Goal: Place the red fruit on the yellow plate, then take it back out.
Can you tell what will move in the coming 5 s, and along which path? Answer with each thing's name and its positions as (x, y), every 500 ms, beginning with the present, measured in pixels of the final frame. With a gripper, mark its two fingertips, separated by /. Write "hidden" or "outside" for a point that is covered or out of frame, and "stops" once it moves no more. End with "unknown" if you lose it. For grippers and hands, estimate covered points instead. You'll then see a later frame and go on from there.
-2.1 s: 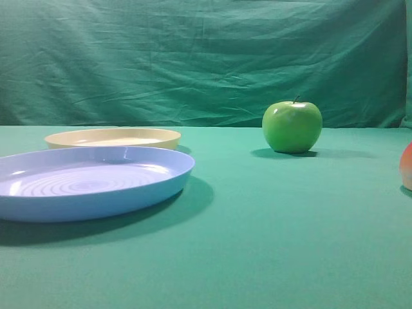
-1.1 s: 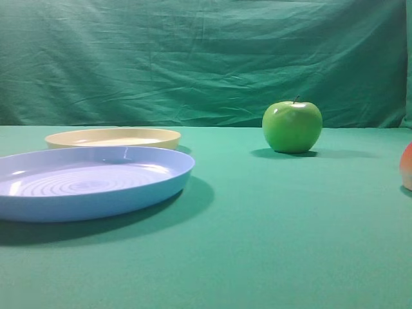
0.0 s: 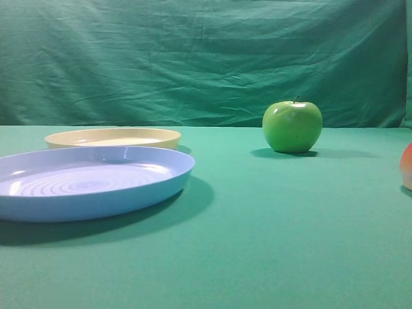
red fruit: (411, 165) (411, 165) (411, 165) (411, 165) (408, 146) (402, 116) (343, 55) (205, 25) (141, 107) (133, 124) (124, 129)
black gripper: outside outside outside (409, 114)/(411, 109) (403, 112)/(411, 107) (394, 108)/(411, 102) (328, 63)/(364, 52) (194, 30)/(219, 22) (130, 111)/(156, 100) (117, 132)/(151, 120) (105, 107)/(155, 98)

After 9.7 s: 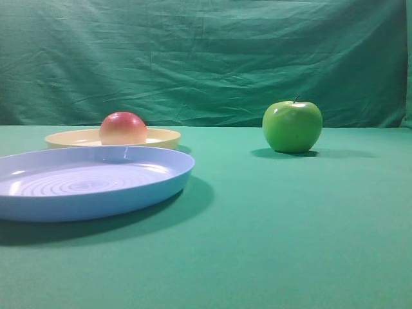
red fruit: (123, 129) (123, 129) (123, 129) (123, 129) (123, 129) (123, 129) (123, 129) (123, 129) (126, 97) hidden hidden
black gripper: outside outside outside outside outside outside (102, 95)/(136, 93) (94, 130)/(144, 123) (108, 109)/(143, 99) outside outside

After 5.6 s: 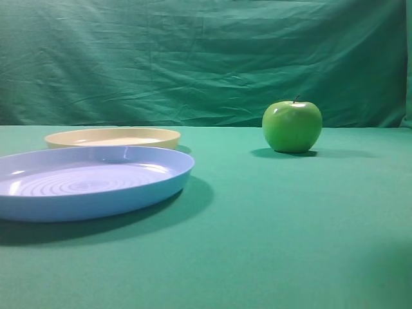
red fruit: hidden (411, 110) (411, 158) (411, 161) (411, 164) stops
black gripper: outside (406, 125)/(411, 119) (393, 176)/(411, 169) outside outside outside outside outside outside outside outside

